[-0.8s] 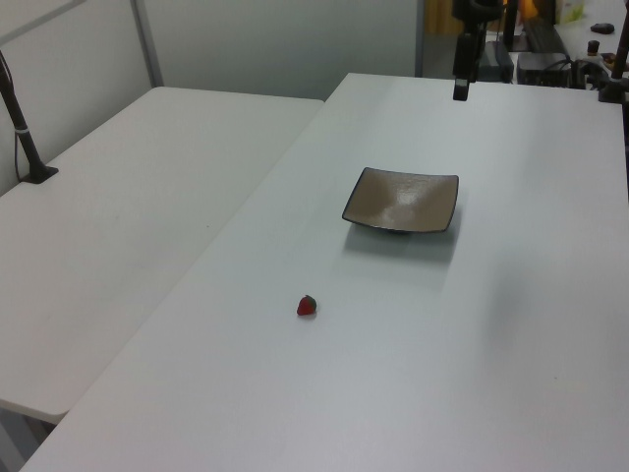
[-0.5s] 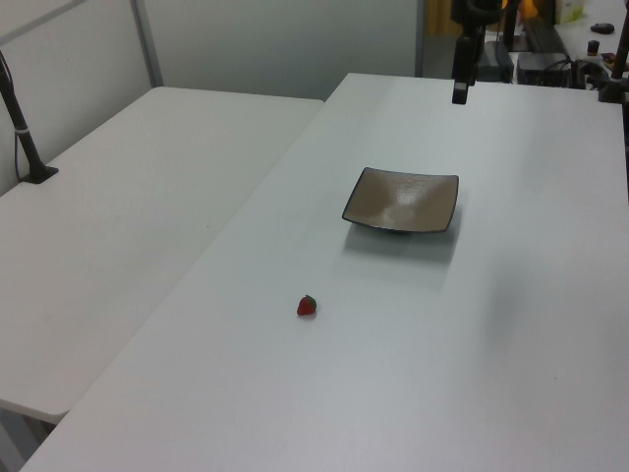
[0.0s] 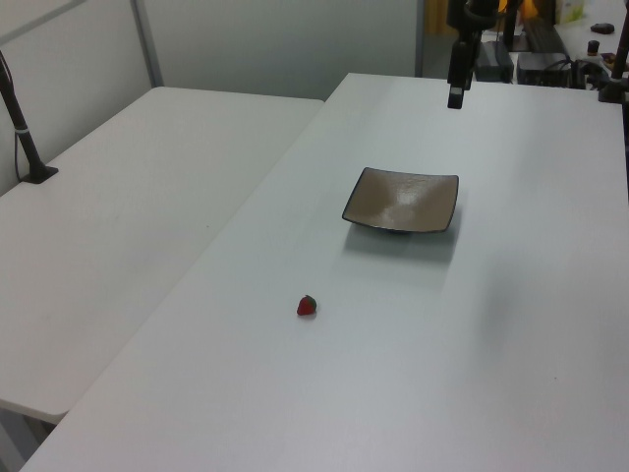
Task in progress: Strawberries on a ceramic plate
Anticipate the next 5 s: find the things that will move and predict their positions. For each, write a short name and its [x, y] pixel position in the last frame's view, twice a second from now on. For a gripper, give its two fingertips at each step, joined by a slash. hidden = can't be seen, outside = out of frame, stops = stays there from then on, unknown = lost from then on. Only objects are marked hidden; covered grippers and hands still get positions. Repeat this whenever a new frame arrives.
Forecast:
red strawberry: [307, 306] [307, 306] [307, 306] [307, 306] [307, 306] [307, 306] [307, 306] [307, 306] [307, 306] [310, 288] [323, 253]
gripper: [463, 93]/[455, 110] [431, 119]/[423, 138] [400, 150]/[391, 168] [378, 190]/[368, 210] [348, 231]/[335, 253] [335, 257]/[324, 281] [323, 278]/[313, 304] [314, 289]/[304, 315] [307, 299]/[302, 320] [301, 302]/[299, 312] [317, 255]/[314, 265]

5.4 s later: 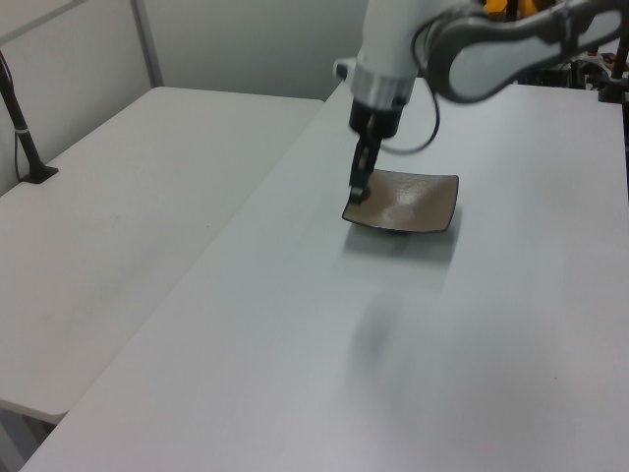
red strawberry: [361, 194] [393, 143] [418, 112] [418, 116] [409, 142] [401, 174] [393, 196] [408, 206] [419, 209] stops
gripper: [358, 195]/[355, 205] [393, 143]/[391, 151] [414, 116]/[411, 122] [423, 117]/[420, 123] [404, 147]/[401, 153] [400, 180]/[397, 188] [391, 195]/[387, 204] [393, 195]/[385, 213] [401, 172]/[392, 193] [432, 119]/[424, 139] [466, 91]/[458, 107]

